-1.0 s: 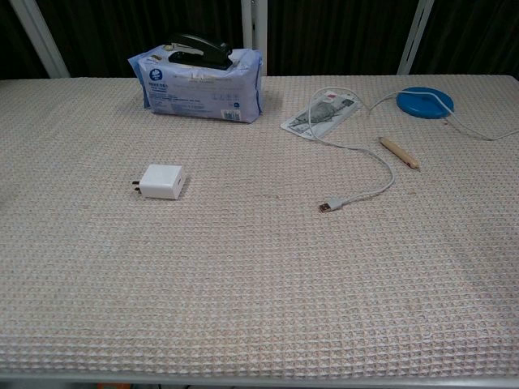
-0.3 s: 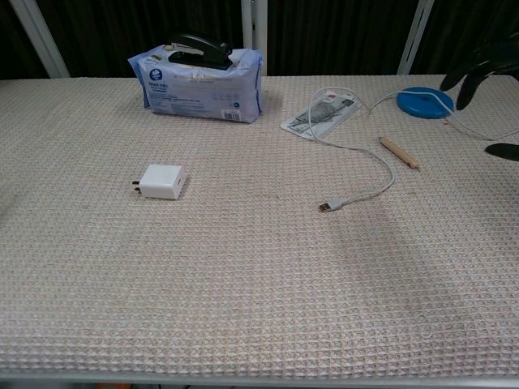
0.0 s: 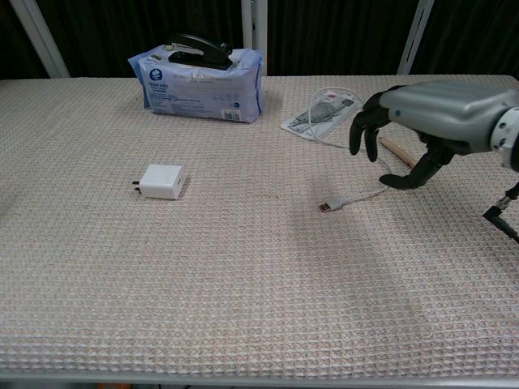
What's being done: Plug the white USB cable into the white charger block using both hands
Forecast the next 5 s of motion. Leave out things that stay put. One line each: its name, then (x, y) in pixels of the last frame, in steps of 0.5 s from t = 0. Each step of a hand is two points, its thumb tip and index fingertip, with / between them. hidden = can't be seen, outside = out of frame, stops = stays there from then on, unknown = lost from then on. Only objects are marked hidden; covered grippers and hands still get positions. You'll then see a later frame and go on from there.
white USB cable: (378, 136) (378, 136) (378, 136) (378, 136) (378, 136) (379, 134) (385, 125) (394, 115) (398, 117) stops
left robot hand: outside outside outside outside outside outside (0, 150)/(29, 103) (87, 172)/(118, 127) (139, 191)/(163, 157) (151, 191)/(169, 165) (158, 190)/(173, 164)
right robot hand: (380, 179)/(354, 153) (339, 208)/(324, 196) (334, 211)/(322, 201) (336, 210)/(326, 202) (338, 209)/(329, 202) (340, 200)/(332, 193) (360, 159)/(352, 150) (391, 107)/(383, 96) (402, 103)/(395, 93) (403, 109)/(396, 98) (405, 112)/(398, 101)

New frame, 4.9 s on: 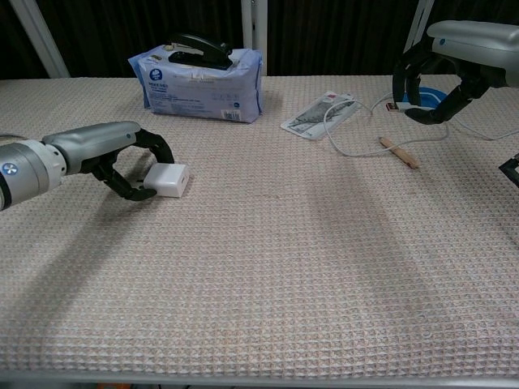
white charger block: (165, 180) (173, 169) (183, 129) (193, 101) (203, 96) (208, 98) (211, 100) (214, 102) (212, 97) (206, 99) (204, 101)
white USB cable: (401, 120) (401, 120) (381, 119) (363, 114) (355, 111) (351, 111) (349, 112) (345, 113) (342, 115) (339, 117) (337, 118)
left robot hand: (156, 192)/(172, 166) (165, 182)/(177, 156) (176, 142)/(186, 113) (187, 114)/(195, 84) (197, 109)/(204, 79) (202, 111)/(209, 81) (205, 113)/(212, 83) (208, 113)/(214, 84) (210, 105)/(214, 81) (212, 108)/(215, 83) (212, 112)/(216, 86)
right robot hand: (405, 112)/(397, 101) (405, 110)/(398, 100) (345, 116)/(337, 106) (286, 108)/(280, 99) (262, 101)/(258, 92) (253, 101)/(249, 93) (248, 102)/(244, 94) (244, 106)/(240, 97) (238, 107)/(235, 98) (232, 109)/(229, 99) (228, 112)/(225, 101)

